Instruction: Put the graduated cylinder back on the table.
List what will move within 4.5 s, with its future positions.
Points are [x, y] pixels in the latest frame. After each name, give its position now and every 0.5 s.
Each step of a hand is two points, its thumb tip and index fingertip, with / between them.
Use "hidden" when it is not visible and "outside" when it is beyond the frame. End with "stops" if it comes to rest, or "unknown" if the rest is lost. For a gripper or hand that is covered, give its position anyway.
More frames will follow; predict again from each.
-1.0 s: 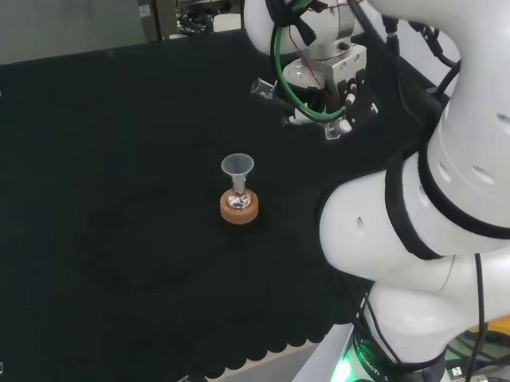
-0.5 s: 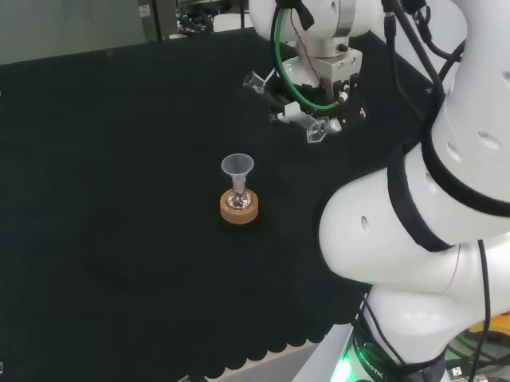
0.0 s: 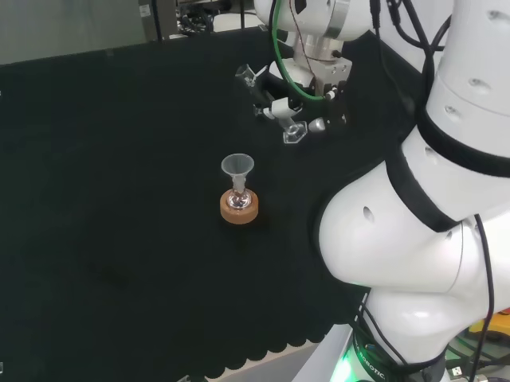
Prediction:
clear graduated cylinder: [270, 103] [260, 103] [251, 102] [243, 103] [241, 107] [239, 110] stops
robot hand: [257, 111]/[255, 90] [247, 109]/[247, 89] [238, 107]/[238, 89] [231, 107]/[232, 89] [229, 111]/[230, 95] [227, 114]/[228, 97] [227, 115]/[228, 98] [228, 117]/[227, 101] [229, 116]/[227, 99] [232, 110]/[228, 91]

